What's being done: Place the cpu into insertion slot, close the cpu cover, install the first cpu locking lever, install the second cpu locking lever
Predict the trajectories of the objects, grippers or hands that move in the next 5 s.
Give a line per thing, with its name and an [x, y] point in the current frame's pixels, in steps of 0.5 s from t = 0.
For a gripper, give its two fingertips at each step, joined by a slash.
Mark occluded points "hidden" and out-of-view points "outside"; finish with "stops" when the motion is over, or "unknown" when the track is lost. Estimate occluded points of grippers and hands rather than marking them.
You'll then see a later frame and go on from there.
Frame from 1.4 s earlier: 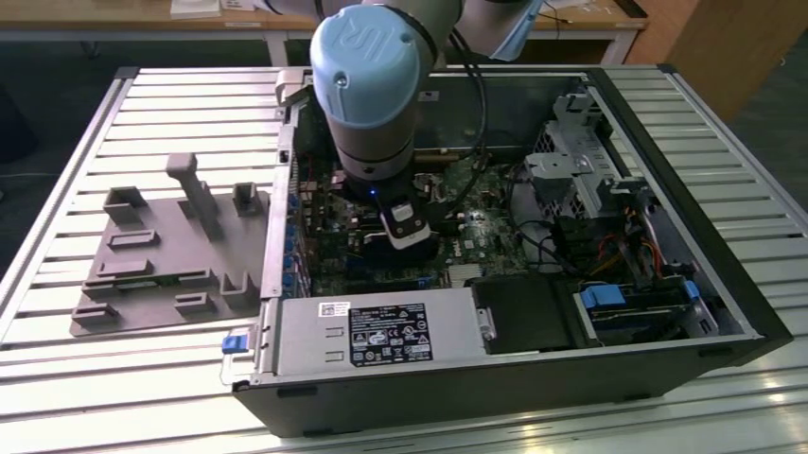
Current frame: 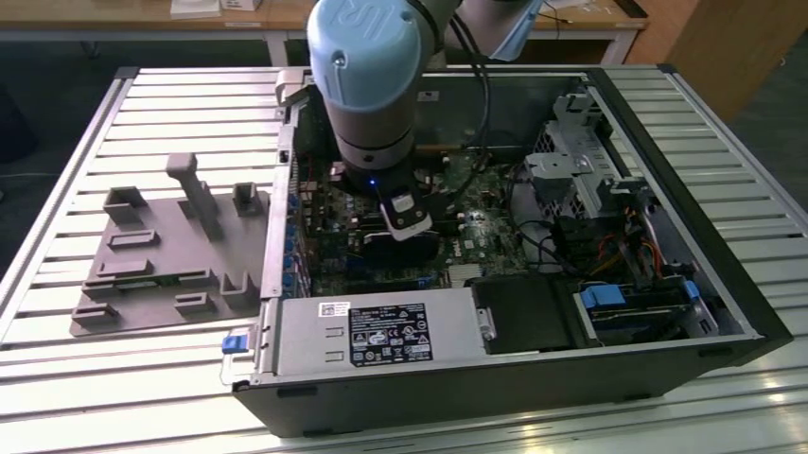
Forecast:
gripper: [385, 209]/[385, 209] [385, 204]/[385, 204] [386, 201]/[385, 201] [387, 204]/[387, 204] [391, 209]/[391, 209] [401, 209]/[401, 209] [410, 207]/[410, 207] [412, 201]/[412, 201] [414, 199]/[414, 199] [416, 194]/[416, 194] [416, 188]/[416, 188]

